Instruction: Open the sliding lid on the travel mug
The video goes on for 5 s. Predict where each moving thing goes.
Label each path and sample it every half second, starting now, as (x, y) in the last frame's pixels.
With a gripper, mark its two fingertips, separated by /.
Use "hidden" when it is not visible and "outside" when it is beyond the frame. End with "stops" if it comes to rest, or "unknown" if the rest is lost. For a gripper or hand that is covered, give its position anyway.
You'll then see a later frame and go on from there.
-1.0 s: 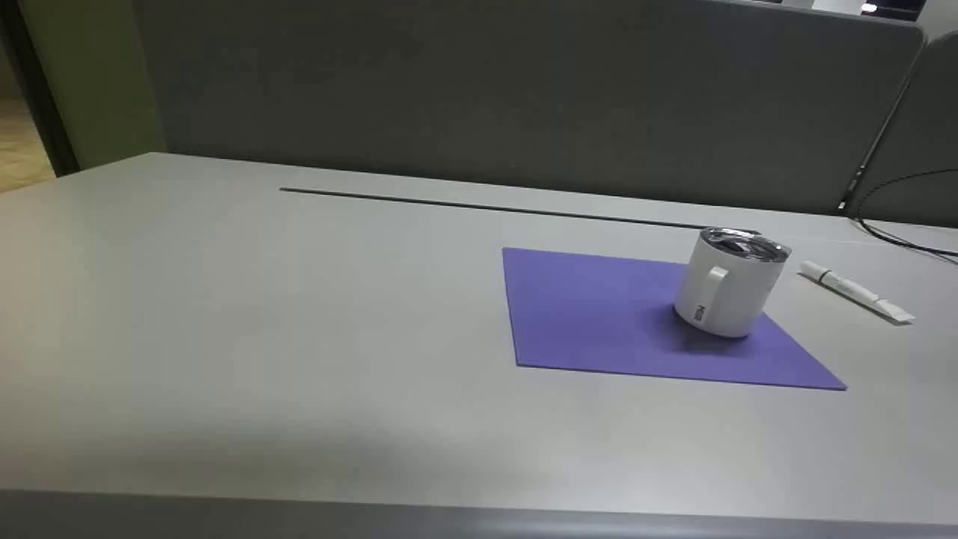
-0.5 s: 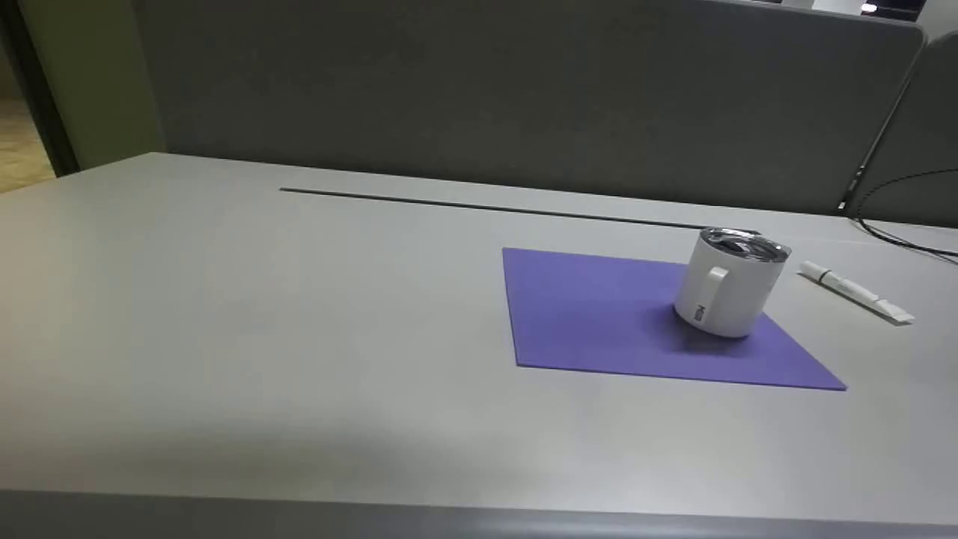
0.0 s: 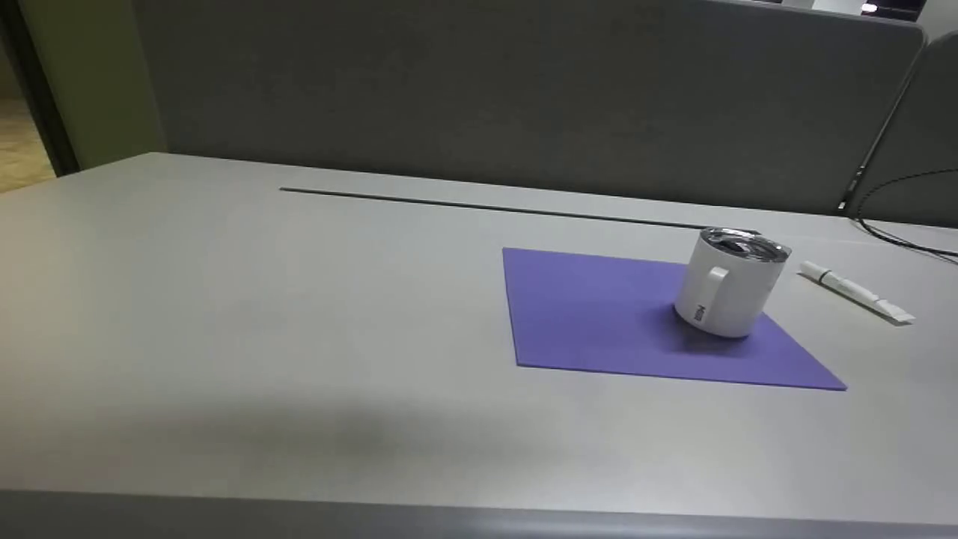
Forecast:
black robot gripper: outside (723, 64)/(760, 58) (741, 136)/(754, 137) (743, 156)/(752, 157) (748, 189)/(757, 190) (731, 230)/(740, 232) (720, 244)/(729, 246) (728, 247)/(736, 249) (730, 244)/(739, 245) (731, 203)/(747, 205) (740, 147)/(787, 150)

